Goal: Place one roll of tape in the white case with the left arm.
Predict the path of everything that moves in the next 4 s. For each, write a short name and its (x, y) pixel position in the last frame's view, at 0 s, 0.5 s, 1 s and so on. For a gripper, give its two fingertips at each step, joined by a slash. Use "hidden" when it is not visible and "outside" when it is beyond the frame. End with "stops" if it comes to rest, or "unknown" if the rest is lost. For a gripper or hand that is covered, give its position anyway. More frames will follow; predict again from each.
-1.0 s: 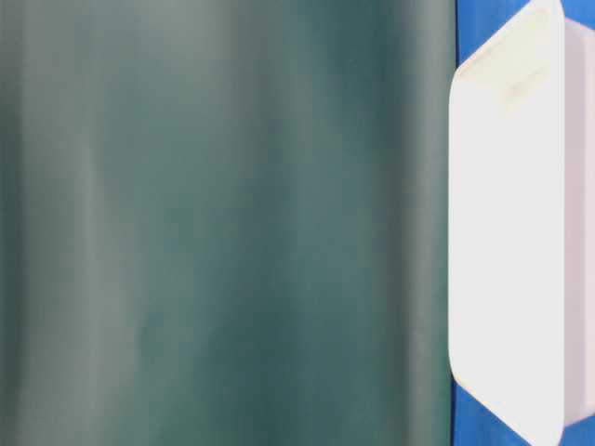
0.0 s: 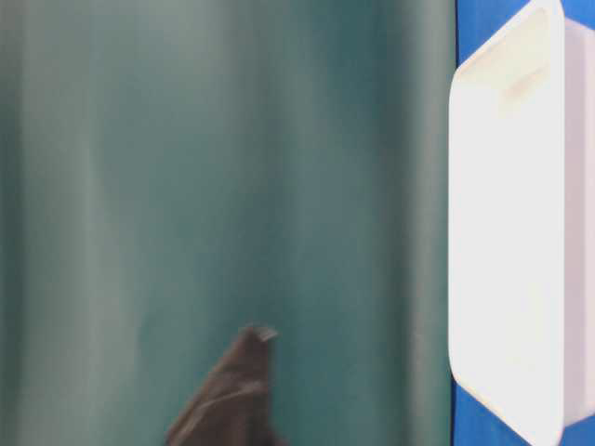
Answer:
red tape roll: hidden hidden hidden hidden (473, 231) (488, 237) (531, 242) (535, 241) (536, 241)
black robot gripper: (271, 333)/(251, 329) (568, 268)/(515, 245) (593, 274)/(593, 243) (591, 259)/(574, 243) (515, 237)/(484, 236) (516, 226)/(500, 226) (562, 230)/(550, 228) (444, 255)/(435, 248) (332, 328)/(323, 307)

